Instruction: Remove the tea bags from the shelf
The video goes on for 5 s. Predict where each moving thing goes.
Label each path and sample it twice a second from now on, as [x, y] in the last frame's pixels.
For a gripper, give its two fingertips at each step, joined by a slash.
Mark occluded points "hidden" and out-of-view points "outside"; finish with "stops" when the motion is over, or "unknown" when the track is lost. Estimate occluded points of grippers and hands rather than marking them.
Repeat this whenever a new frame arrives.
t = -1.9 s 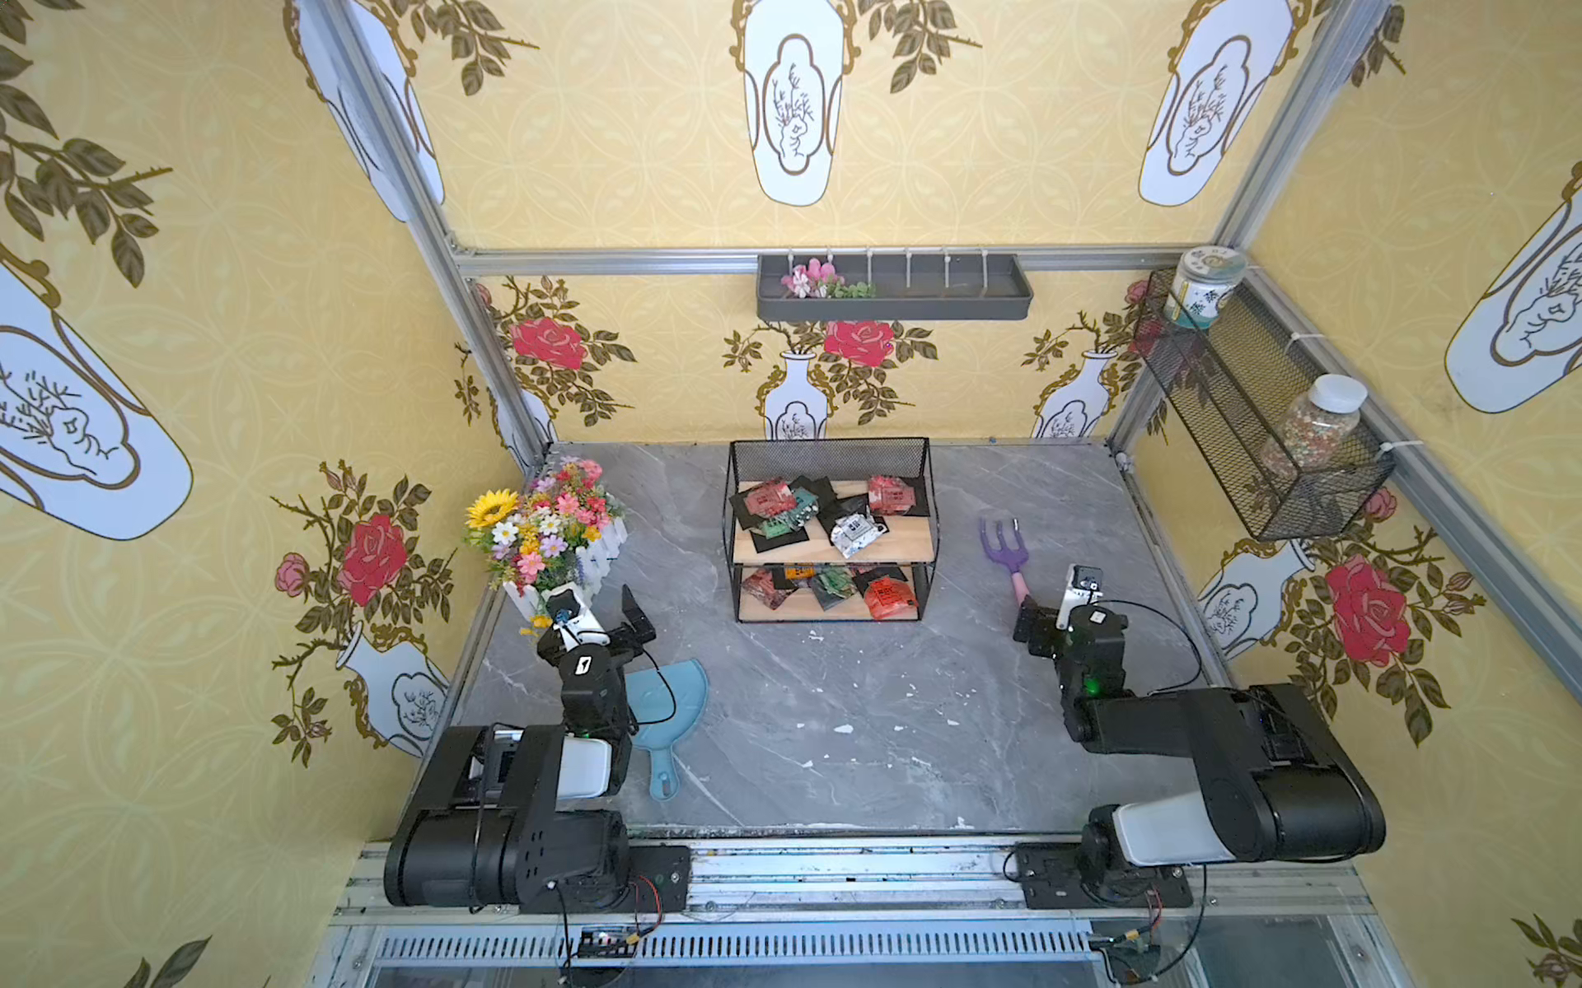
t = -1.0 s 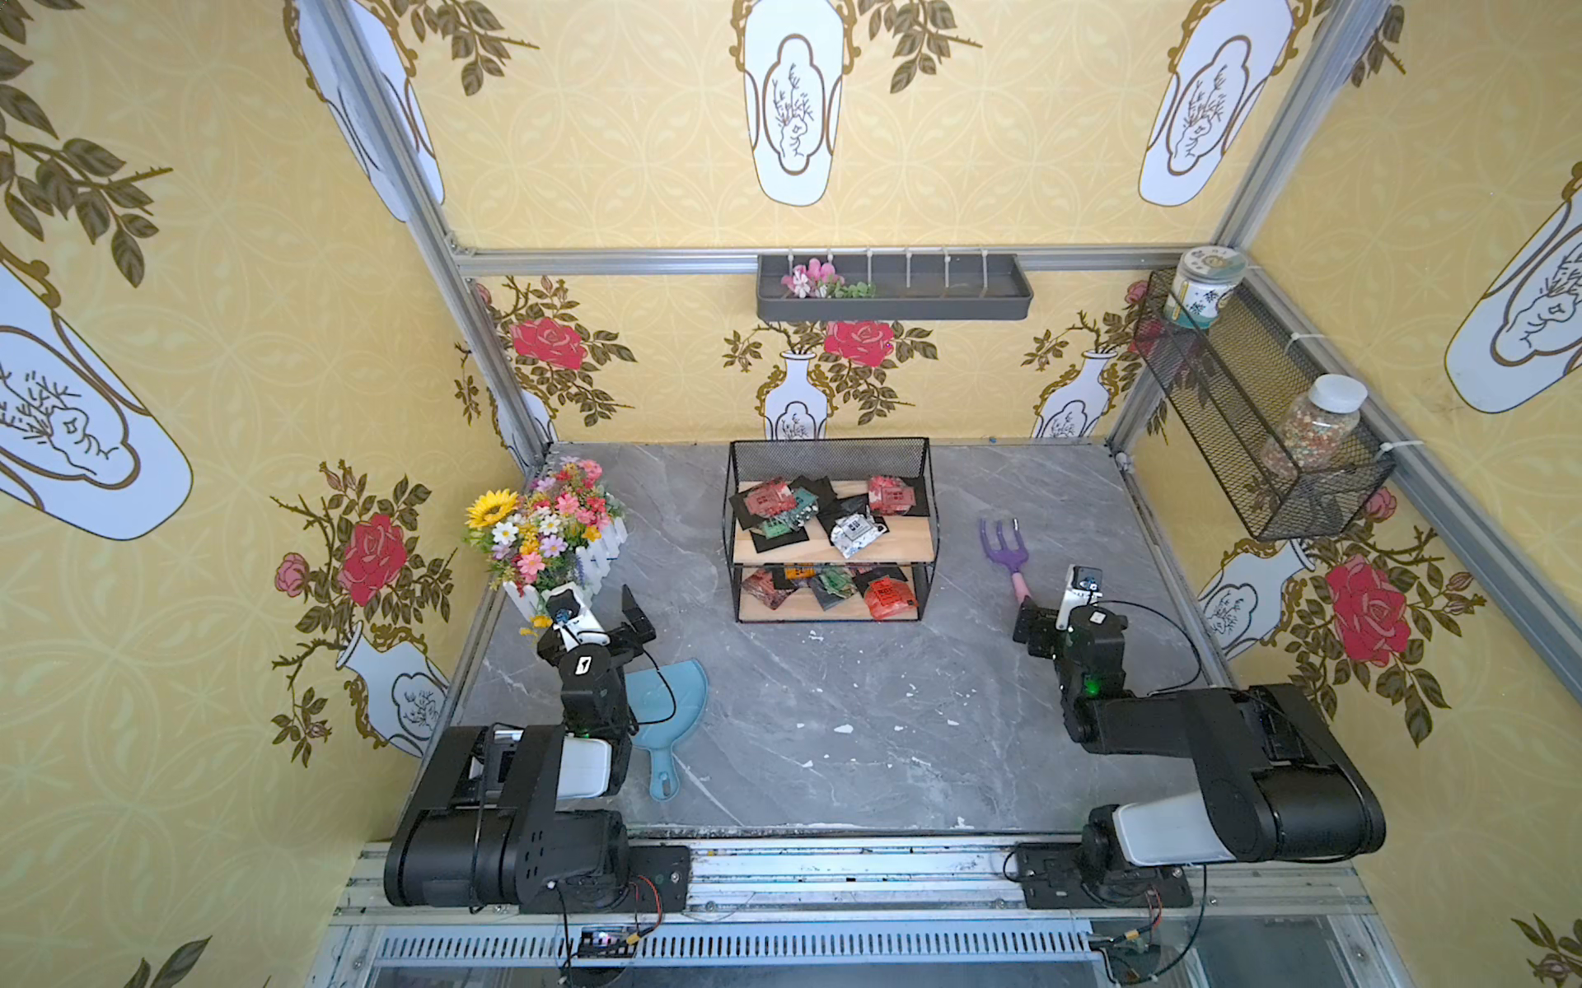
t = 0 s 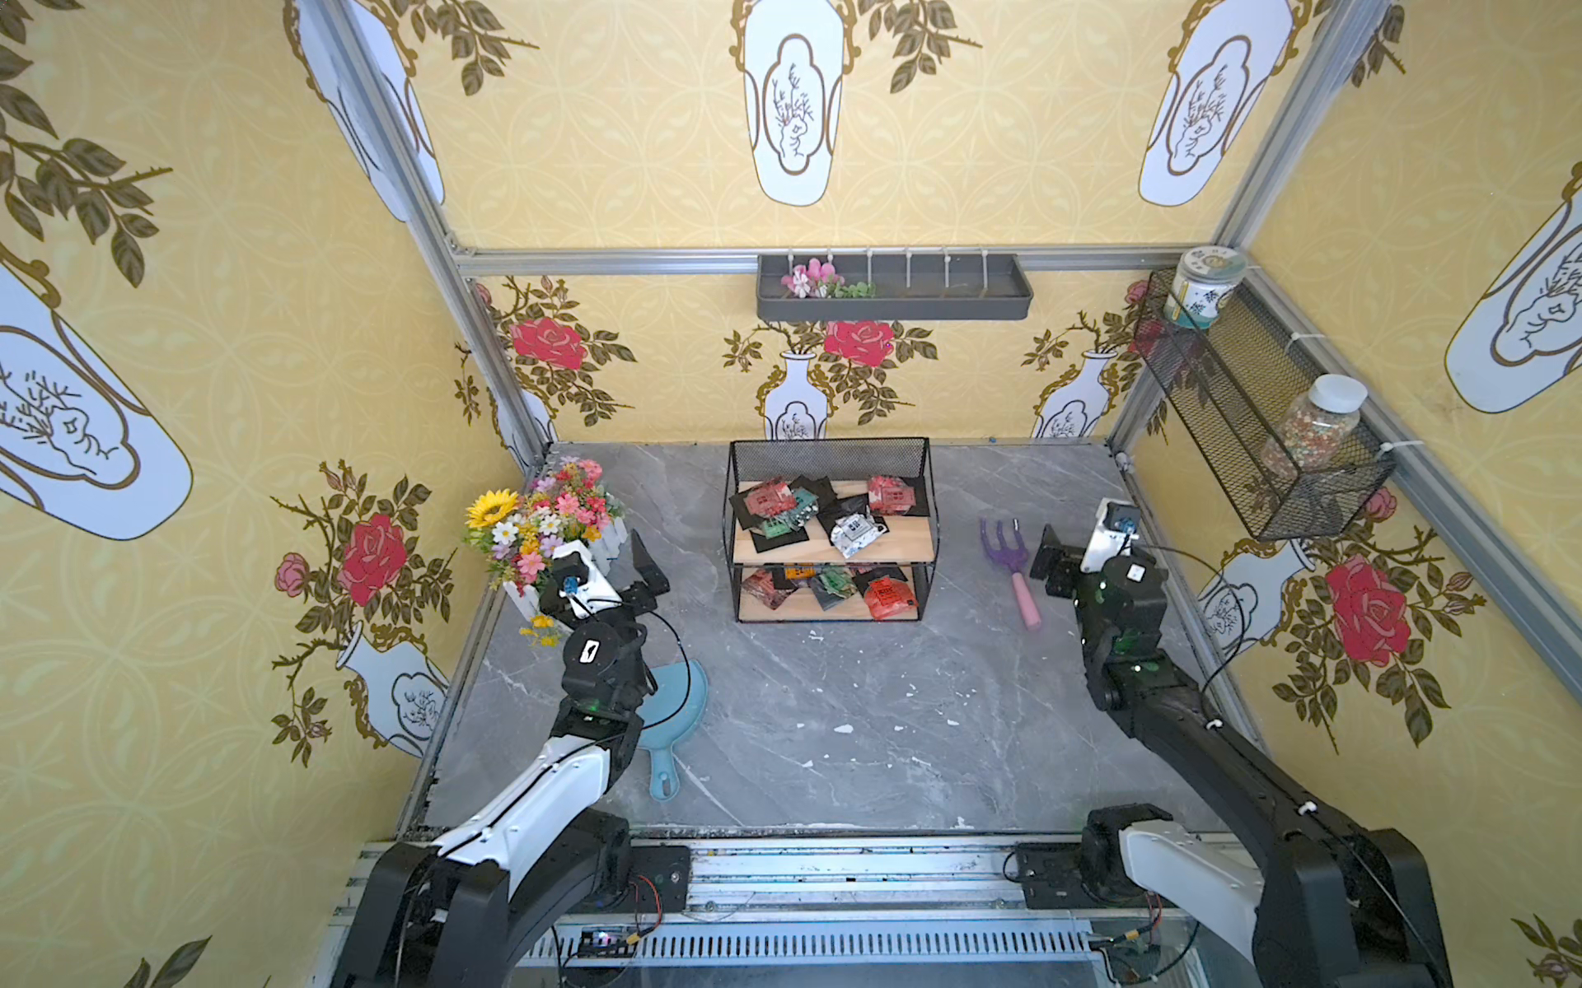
left gripper: [573, 541]/[635, 531] [578, 447]/[640, 425] [692, 469]/[717, 484] [717, 499]/[734, 514] [727, 521]/[744, 536] [733, 547]/[749, 558] [738, 564]/[753, 572] stops
right gripper: [1048, 524]/[1102, 529] [1041, 440]/[1085, 435] [907, 514]/[922, 479] [878, 514]/[887, 482] [870, 519]/[880, 487] [872, 520]/[880, 488] [863, 525]/[870, 493] [847, 538]/[855, 506] [836, 541]/[849, 513] [835, 533]/[848, 516] [841, 527]/[848, 518]

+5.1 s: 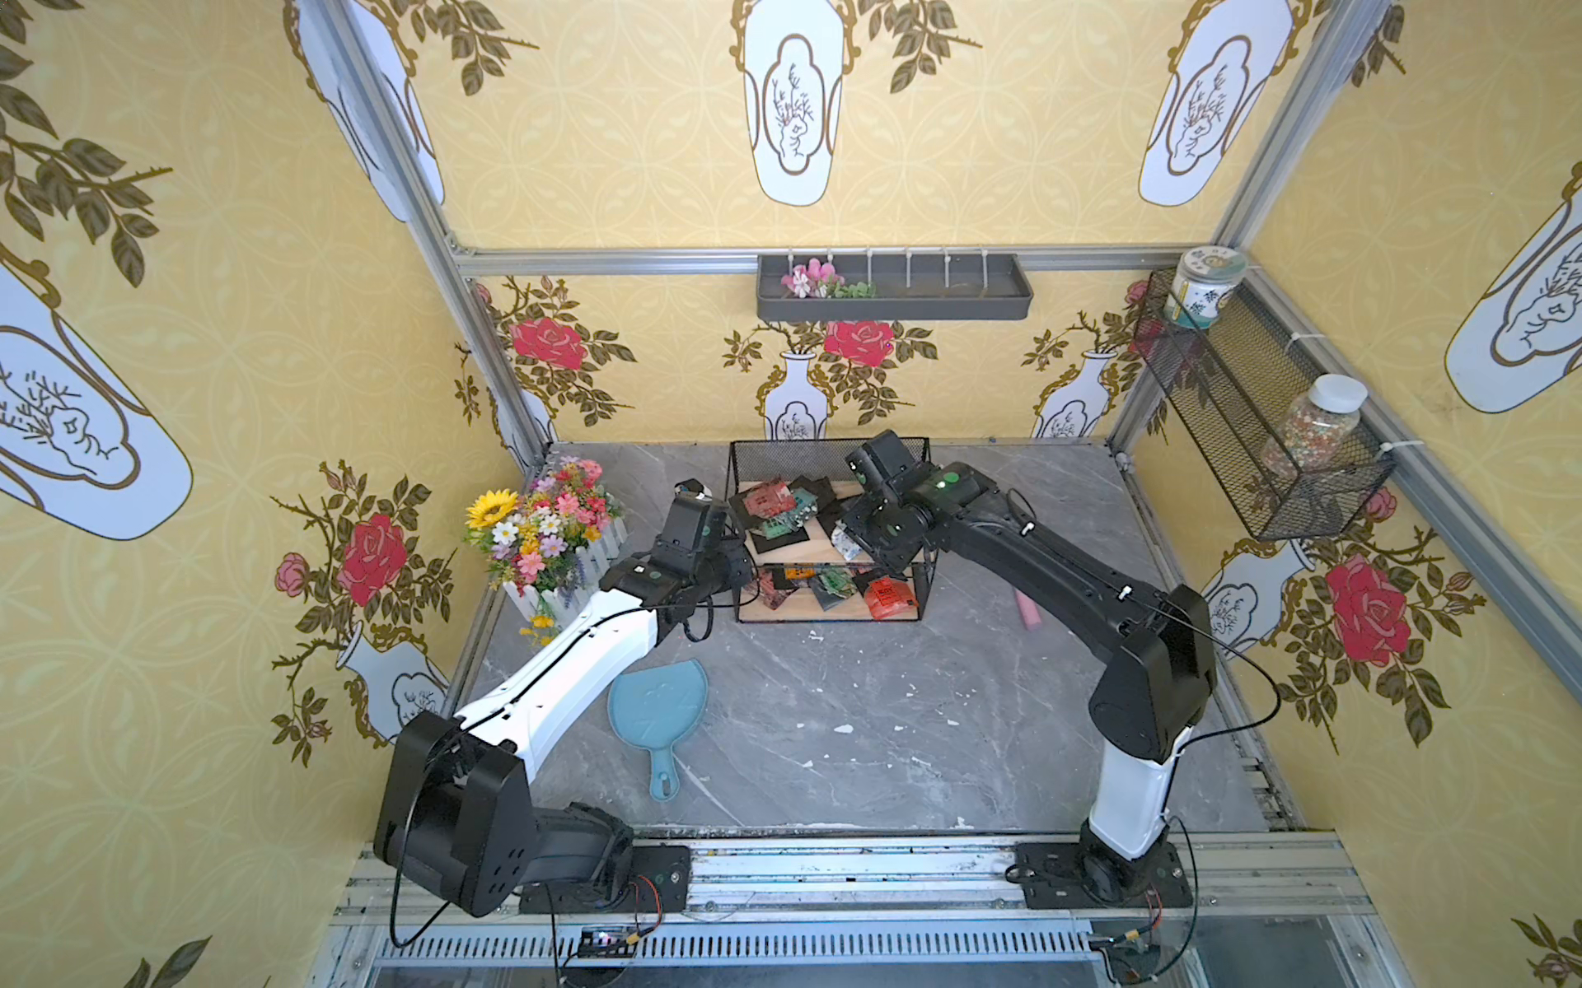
white-label black tea bag: [853, 529] [858, 534] [869, 531] [884, 530] [940, 615] [994, 677] [1003, 692] [982, 676] [969, 667] stops
right gripper: [843, 526]/[848, 519] [848, 531]/[853, 524] [859, 526]/[864, 519] [876, 524]/[881, 516] [930, 605]/[937, 599] [983, 665]/[990, 665] [998, 673]/[1009, 679] [987, 646]/[1006, 657] [962, 598]/[984, 609] [817, 529]/[824, 500] [787, 512]/[797, 485]

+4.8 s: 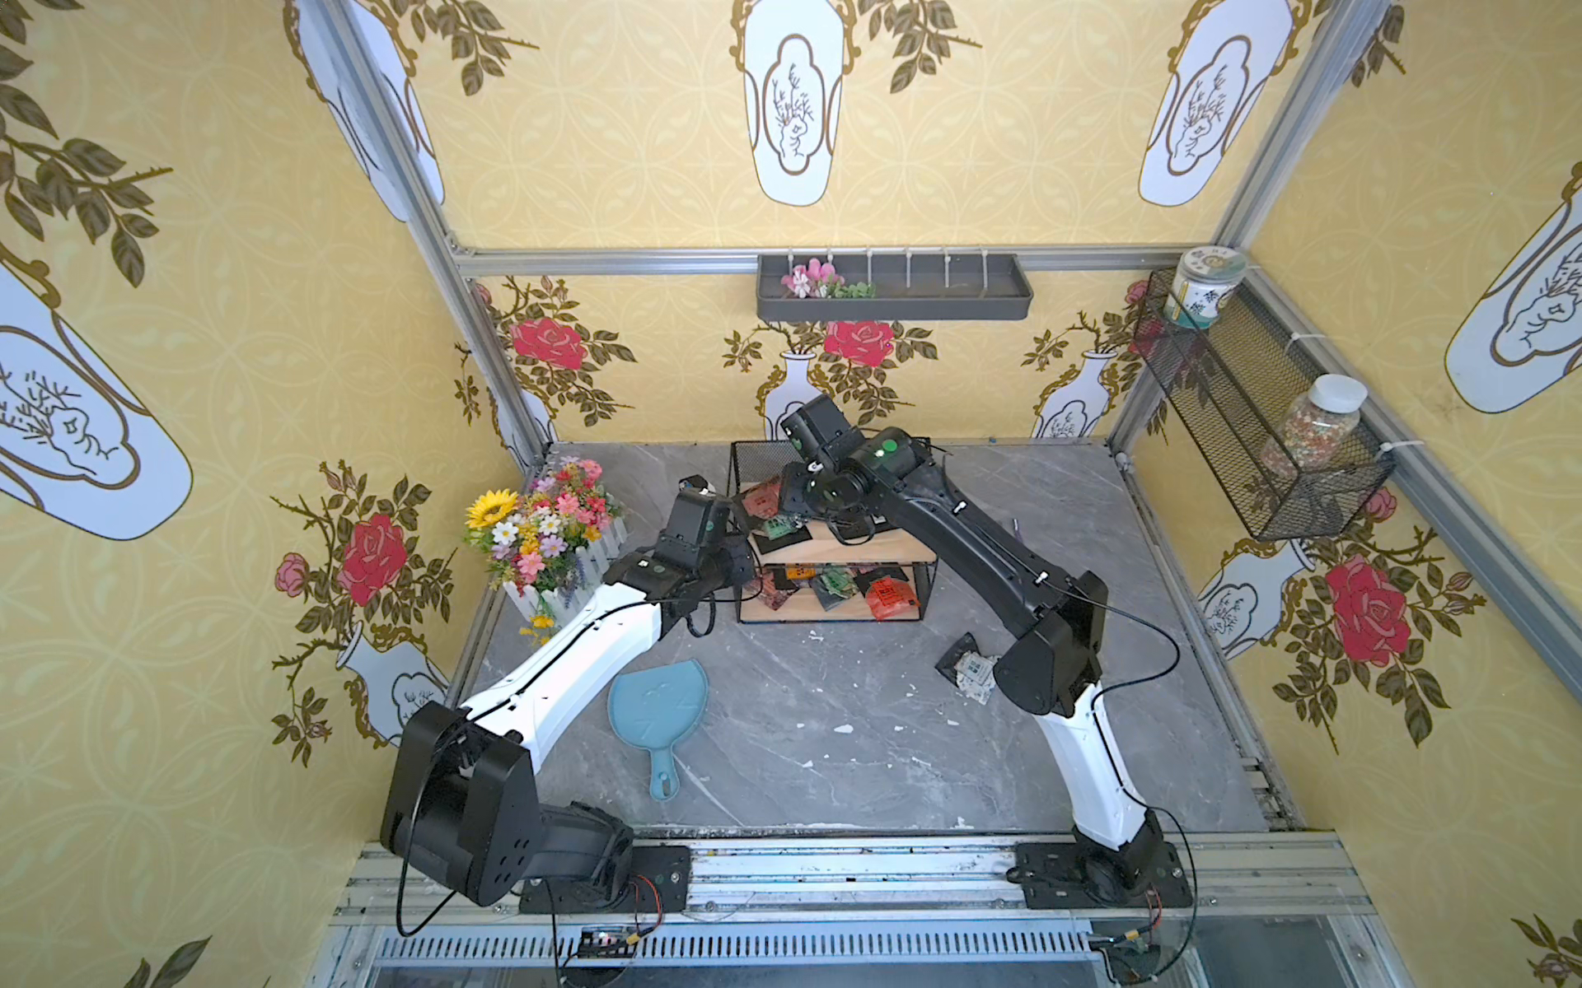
teal-label tea bag: hidden hidden [805, 502] [804, 503] [803, 504] [812, 508] [820, 513] [828, 518] stops
right gripper: [781, 511]/[791, 484] [797, 513]/[805, 486] [806, 514]/[813, 488] [806, 515]/[813, 492] [806, 516]/[813, 496] [818, 512]/[824, 503] [826, 515]/[831, 507] [834, 519]/[839, 511] [839, 524]/[844, 516] [837, 531]/[843, 521] [822, 541]/[834, 519]

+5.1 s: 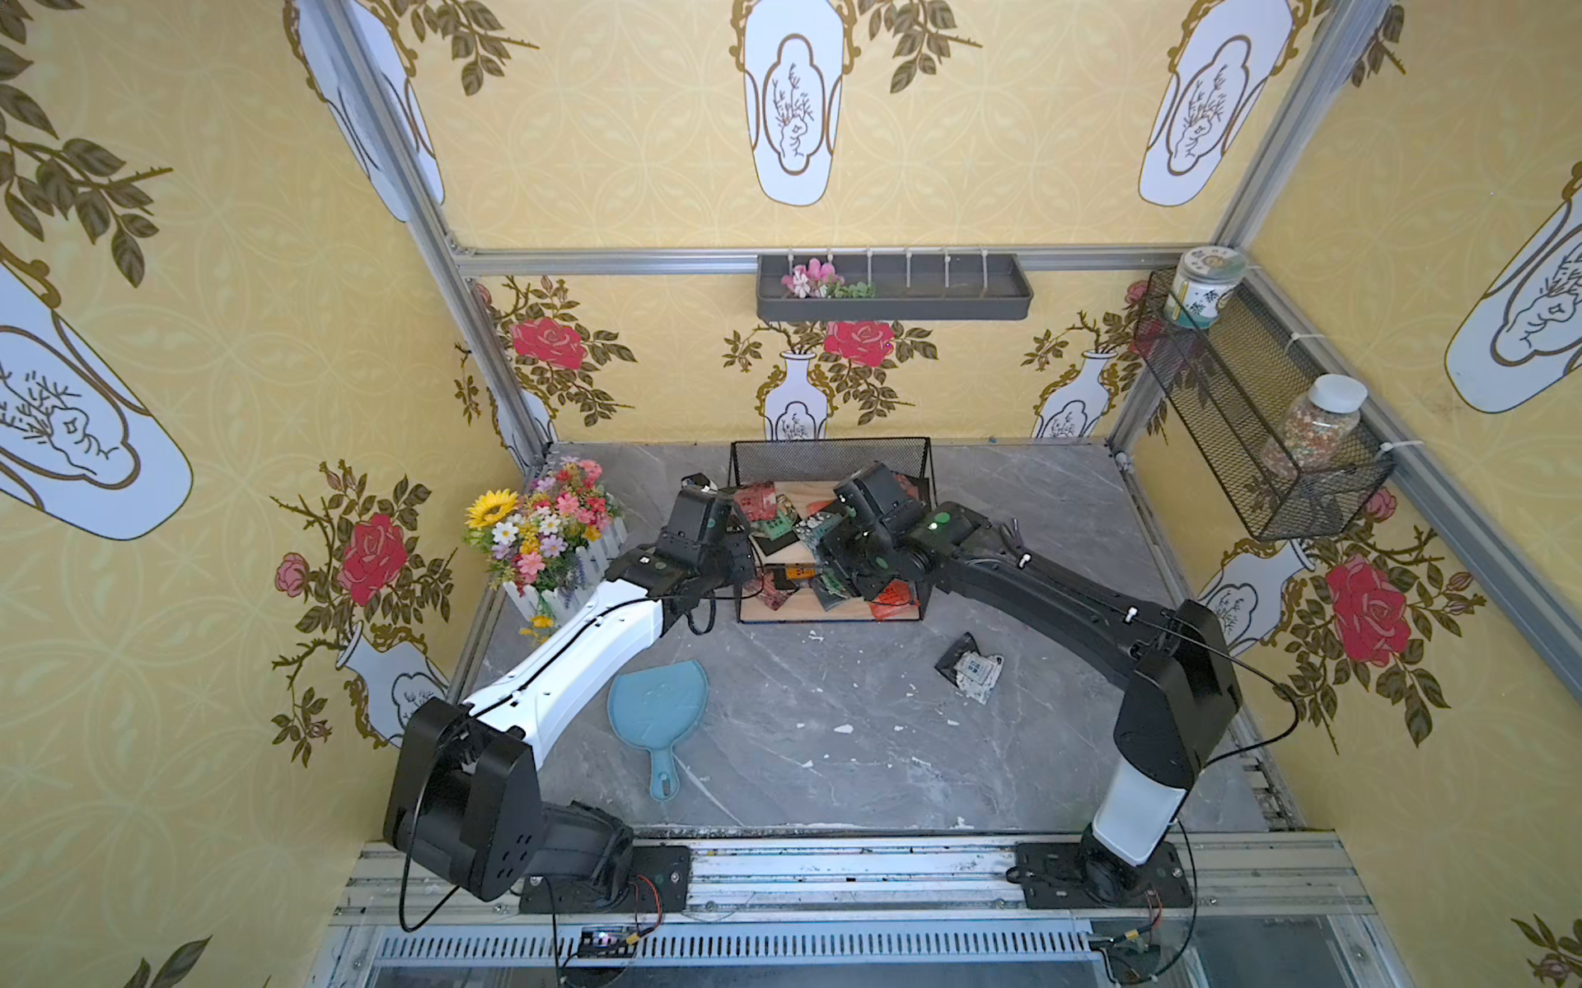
teal-label tea bag: [828, 529] [826, 529] [826, 529] [834, 518] [839, 505] [864, 529] [945, 646] [973, 690] [991, 719] stops
right gripper: [821, 541]/[833, 519] [816, 541]/[828, 519] [818, 538]/[826, 526] [822, 526]/[828, 516] [827, 513]/[832, 503] [853, 536]/[858, 526] [938, 644]/[944, 632] [953, 641]/[966, 619] [918, 600]/[932, 568] [847, 514]/[856, 482] [840, 514]/[847, 482]

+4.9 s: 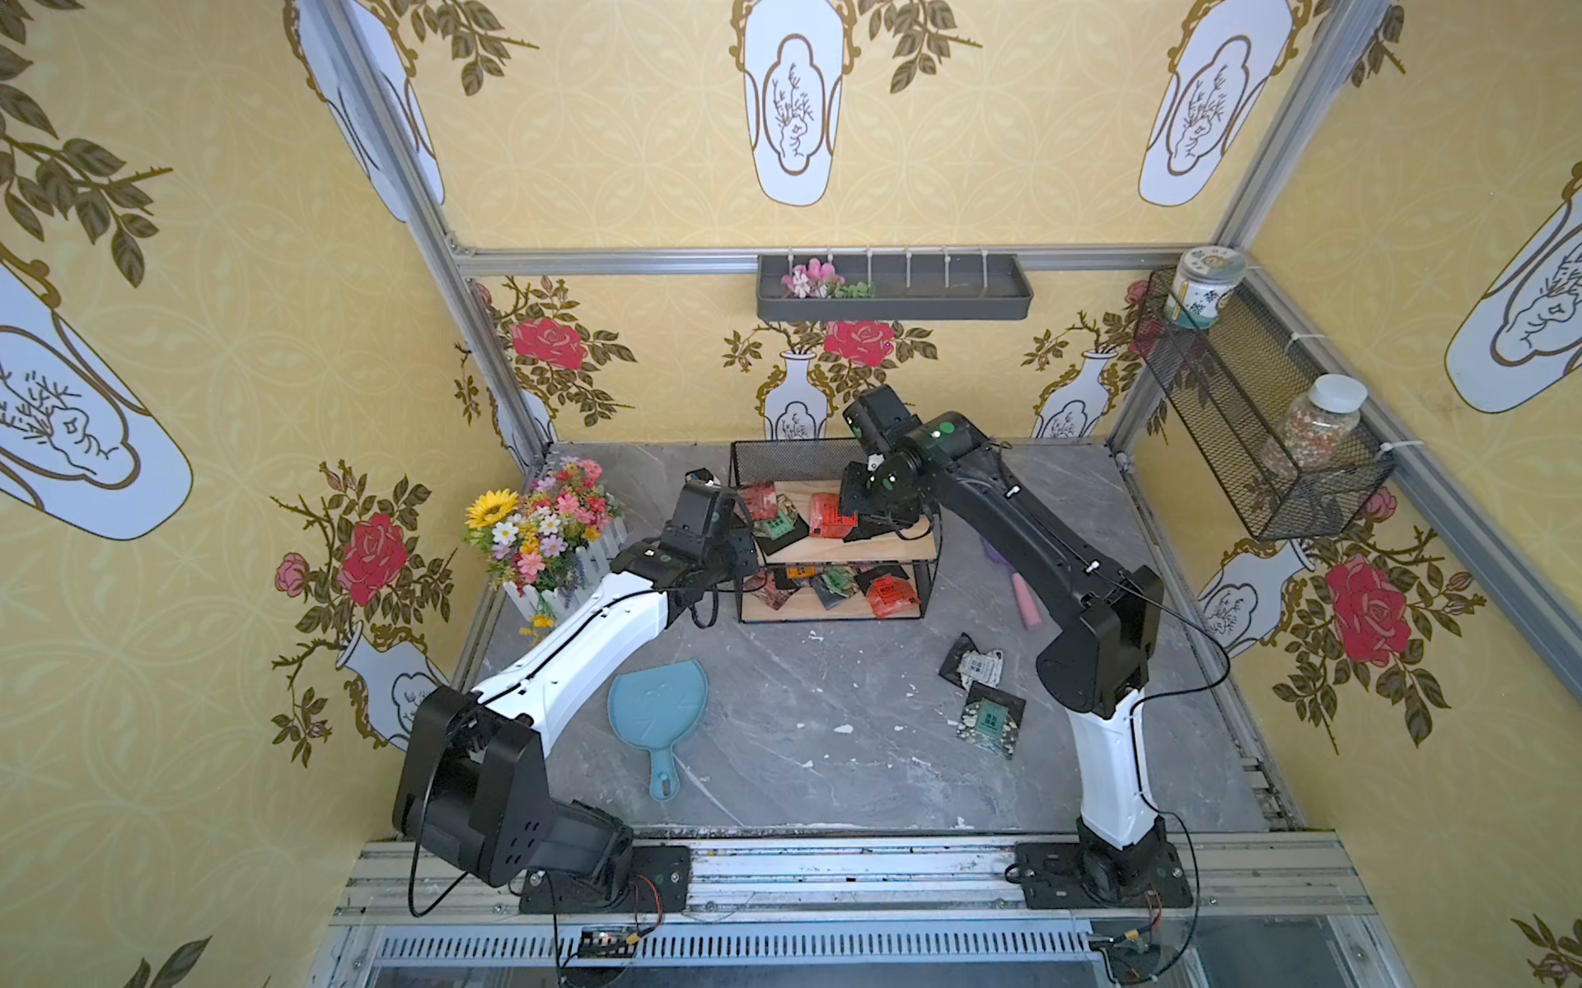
bright red tea bag: [843, 516] [843, 516] [837, 511] [835, 509] [834, 494] [843, 524] [910, 631] [965, 696] [979, 716] stops
right gripper: [840, 514]/[848, 482] [838, 519]/[845, 487] [838, 515]/[844, 496] [838, 512]/[841, 502] [836, 496]/[839, 489] [850, 527]/[853, 519] [914, 628]/[916, 621] [955, 684]/[961, 675] [962, 684]/[972, 663] [889, 603]/[896, 571] [797, 529]/[806, 499]

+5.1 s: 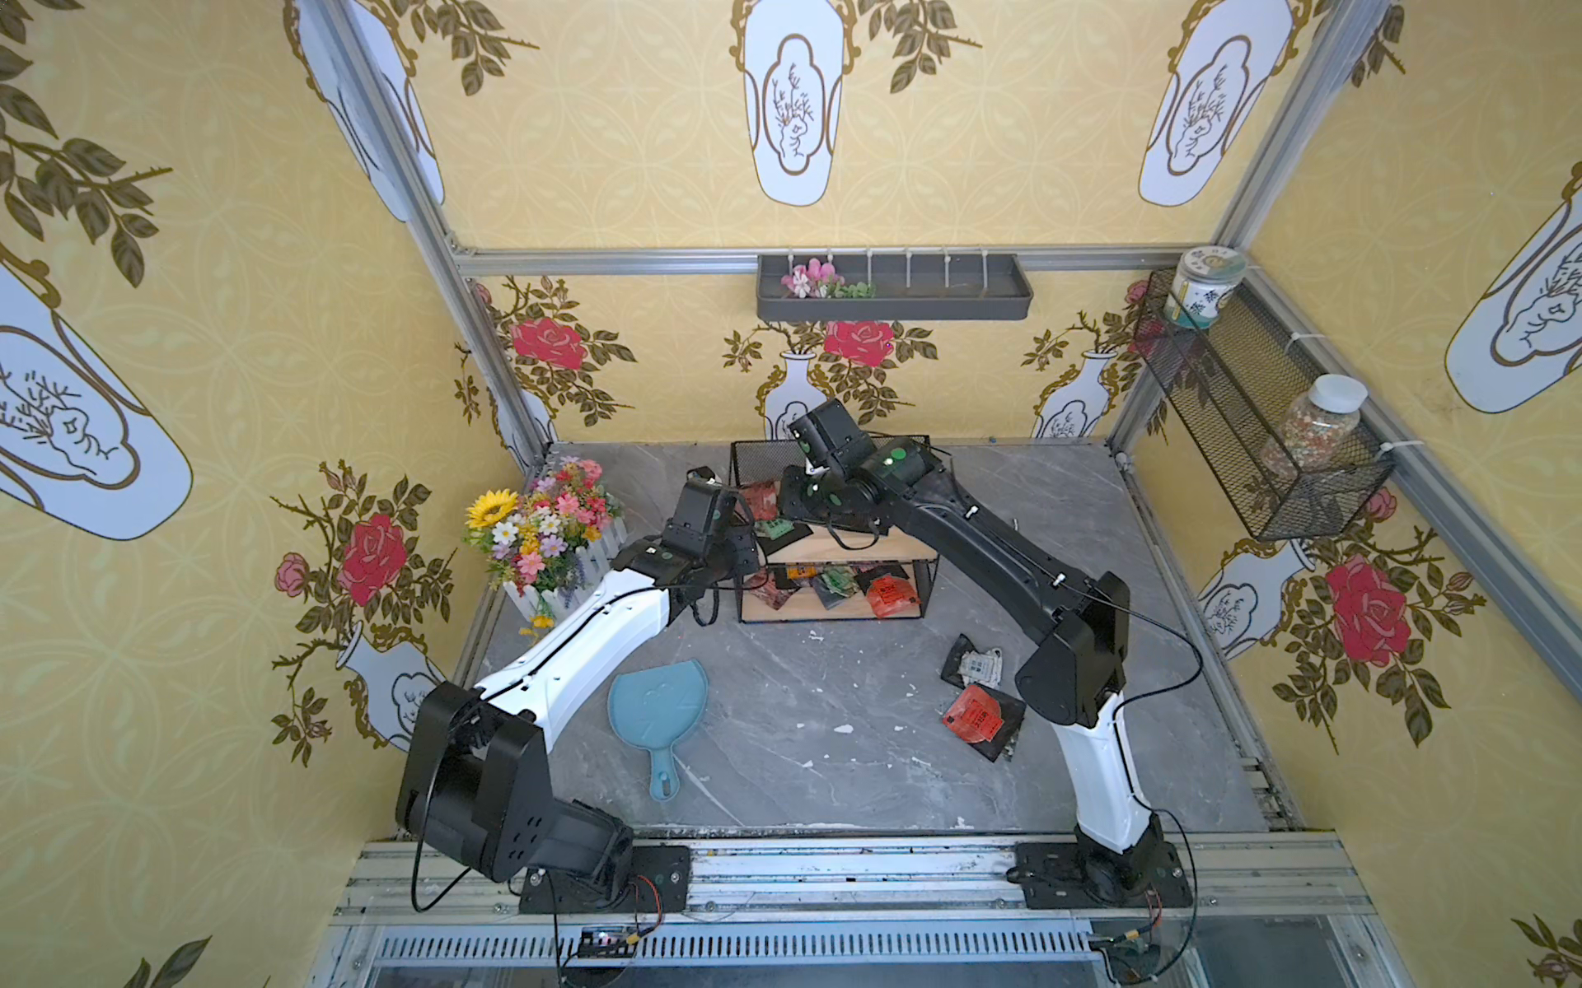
dark pink tea bag: [759, 501] [759, 501] [761, 501] [780, 506] [790, 511] [786, 509] [783, 507] [781, 506] [787, 500] [804, 481] [878, 548]
right gripper: [779, 514]/[788, 484] [754, 499]/[766, 472] [759, 499]/[769, 474] [773, 503]/[782, 480] [774, 516]/[782, 491] [759, 524]/[769, 496] [757, 521]/[766, 496] [761, 516]/[765, 501] [770, 507]/[772, 500] [786, 486]/[789, 479] [860, 553]/[863, 546]

